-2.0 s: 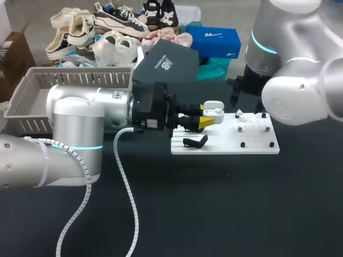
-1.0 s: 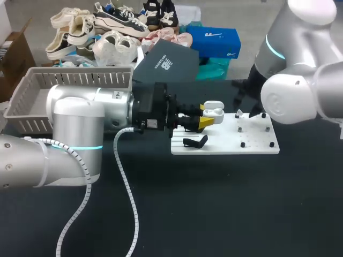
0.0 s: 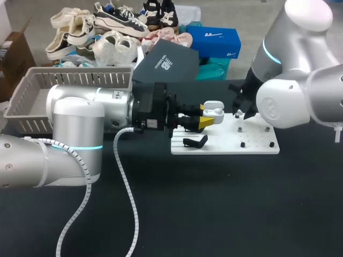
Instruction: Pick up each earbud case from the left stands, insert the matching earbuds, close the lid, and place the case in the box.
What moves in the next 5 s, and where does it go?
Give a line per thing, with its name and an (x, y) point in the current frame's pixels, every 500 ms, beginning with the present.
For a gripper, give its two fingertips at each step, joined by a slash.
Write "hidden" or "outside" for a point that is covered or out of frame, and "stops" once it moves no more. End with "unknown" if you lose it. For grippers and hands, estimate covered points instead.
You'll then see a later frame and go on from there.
white earbud: (239, 113) (239, 113) (241, 111) (254, 103) (267, 96) (243, 94) (222, 95) (217, 97) (215, 99) (213, 101) (209, 104)
robot's right gripper: (236, 114)/(245, 117) (236, 114)/(243, 117) (238, 112)/(242, 114) (252, 101)/(257, 103) (268, 96)/(274, 98) (242, 94)/(248, 94) (220, 96)/(225, 96) (211, 94)/(216, 94) (211, 100)/(216, 100) stops

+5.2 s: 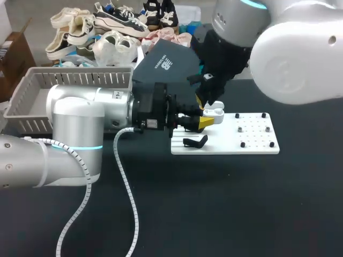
robot's right gripper: (204, 104)/(209, 102) (207, 107)/(212, 106) (207, 106)/(213, 105) (207, 105)/(212, 104) (208, 106)/(213, 105) (209, 107)/(214, 106) (208, 109)/(213, 108) (208, 109)/(213, 108) (207, 111)/(214, 110) (204, 109)/(216, 106) (210, 110)/(227, 106)

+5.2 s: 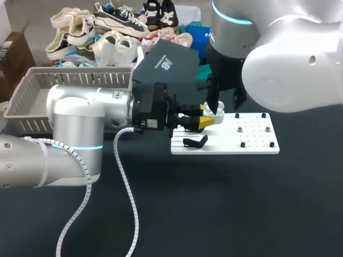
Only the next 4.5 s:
white earbud case: (213, 113) (213, 113) (213, 113) (213, 113) (213, 113) (209, 113) (187, 103) (156, 96) (119, 90) (97, 87)
robot's left gripper: (213, 114)/(213, 121) (213, 114)/(213, 121) (213, 114)/(213, 121) (213, 114)/(213, 121) (213, 114)/(213, 121) (213, 114)/(213, 121) (195, 103)/(196, 109) (154, 96)/(156, 102) (109, 94)/(113, 98) (93, 86)/(98, 89)
robot's right gripper: (216, 111)/(233, 107) (217, 113)/(236, 109) (211, 106)/(240, 100) (216, 90)/(250, 87) (216, 100)/(249, 97) (217, 105)/(251, 102) (226, 103)/(261, 96) (237, 108)/(271, 102) stops

